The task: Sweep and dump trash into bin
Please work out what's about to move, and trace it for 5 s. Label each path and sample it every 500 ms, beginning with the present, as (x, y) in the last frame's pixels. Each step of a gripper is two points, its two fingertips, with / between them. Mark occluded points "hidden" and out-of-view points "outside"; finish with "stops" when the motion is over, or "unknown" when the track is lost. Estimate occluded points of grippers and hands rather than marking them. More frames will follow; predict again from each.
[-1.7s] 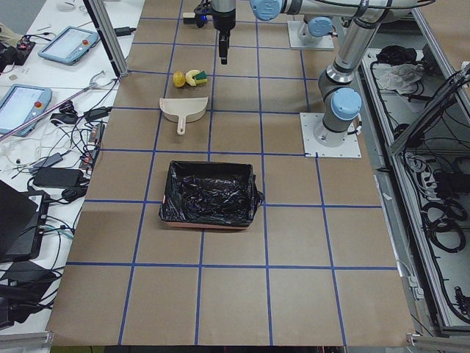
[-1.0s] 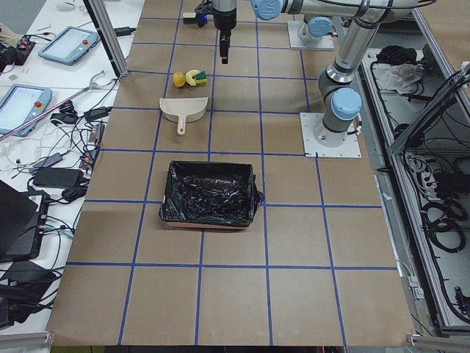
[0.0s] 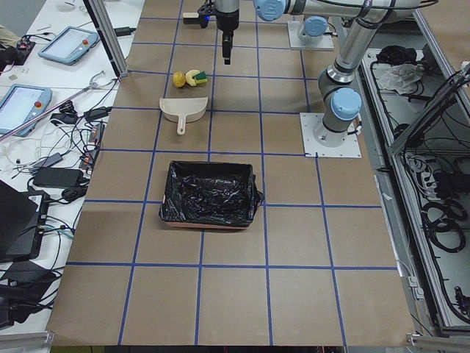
robot's right gripper: outside outside outside outside (221, 10)/(223, 1) (222, 15)/(224, 7) (224, 17)/(224, 9) (224, 18)/(224, 10) (224, 17)/(225, 13) (224, 15)/(224, 13) (222, 12)/(222, 10)

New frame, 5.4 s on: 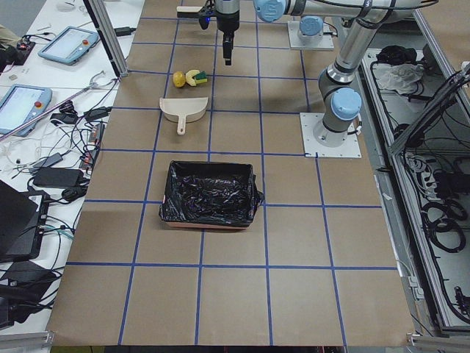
hand brush with black bristles: (200, 12) (198, 11) (197, 11) (196, 11) (196, 14) (197, 18) (197, 23) (198, 27) (199, 30) (200, 34) (201, 39)
robot's right gripper: (220, 12)/(220, 10) (218, 14)/(218, 12) (218, 14)/(218, 12) (219, 10)/(219, 7) (219, 14)/(219, 11) (220, 21)/(220, 19) (221, 25)/(221, 23) (222, 30)/(222, 27) (222, 34)/(223, 32) (224, 39)/(225, 36) (225, 42)/(226, 40)

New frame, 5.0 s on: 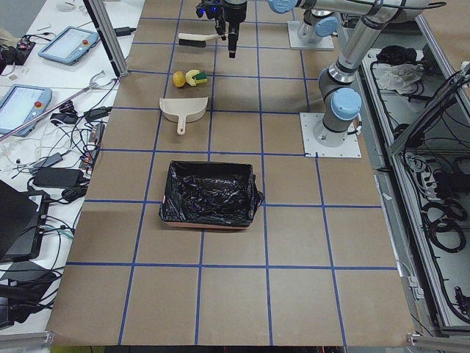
hand brush with black bristles: (201, 39) (202, 42) (203, 45) (202, 46) (202, 46) (202, 46) (202, 46) (202, 46) (202, 47) stops
robot's left gripper: (232, 58)/(234, 44) (233, 58)/(235, 43) (233, 58)/(234, 43) (229, 64)/(232, 50) (203, 81)/(217, 71) (181, 104)/(202, 101) (172, 119)/(192, 122) (170, 125)/(189, 128) (171, 128)/(189, 130) (174, 130)/(187, 131) (176, 130)/(185, 131)
robot's right gripper: (225, 42)/(226, 40) (226, 46)/(227, 43) (226, 49)/(227, 46) (226, 50)/(227, 47) (225, 50)/(226, 47) (225, 50)/(226, 47) (225, 50)/(226, 47) (225, 50)/(226, 47) (225, 50)/(226, 47) (226, 51)/(227, 49) (227, 55)/(227, 53)

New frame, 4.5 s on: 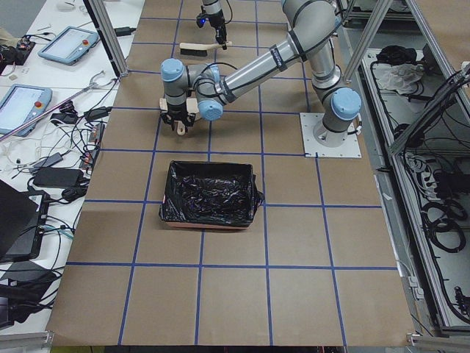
hand brush with black bristles: (203, 48) (203, 50) (203, 52) (203, 54) (204, 57) (205, 60) (206, 62) hidden hidden hidden hidden
robot's right gripper: (226, 51)/(227, 48) (227, 55)/(227, 53) (227, 57)/(228, 54) (228, 58)/(229, 55) (228, 61)/(229, 58) (229, 63)/(230, 60) (230, 66)/(231, 63) (229, 70)/(230, 67) (225, 74)/(227, 72) (223, 76)/(224, 73) (221, 76)/(222, 73)

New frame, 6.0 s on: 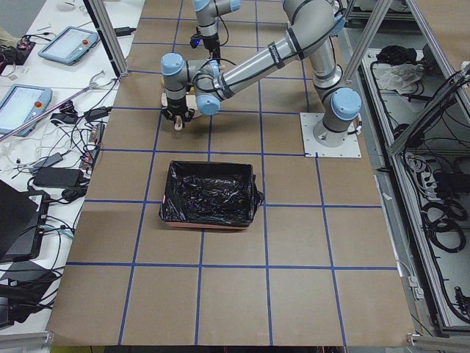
yellow potato-like lump: (169, 81) (168, 81) (168, 81) (168, 81) (168, 82) (167, 83) (167, 84) (167, 84) (167, 86) (167, 89) (168, 95)
robot's right gripper: (219, 74)/(220, 72) (217, 73)/(218, 70) (217, 72)/(218, 69) (216, 73)/(217, 70) (211, 77)/(212, 74) (209, 79)/(210, 76) (209, 79)/(210, 76) (210, 80)/(211, 77) (211, 83)/(212, 80) (213, 86)/(215, 84) (218, 90)/(220, 88)

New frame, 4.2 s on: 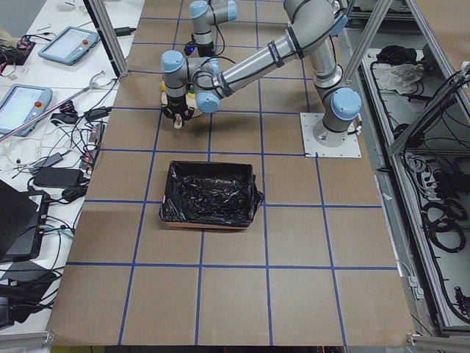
yellow potato-like lump: (167, 86) (168, 91) (168, 95) stops
robot's right gripper: (212, 84)/(213, 81) (214, 87)/(216, 85) (220, 93)/(223, 91) (223, 88)/(226, 86) (221, 73)/(223, 71) (219, 72)/(220, 69) (217, 78)/(218, 75) (218, 82)/(219, 79) (221, 84)/(222, 81) (222, 85)/(223, 82) (222, 88)/(223, 85)

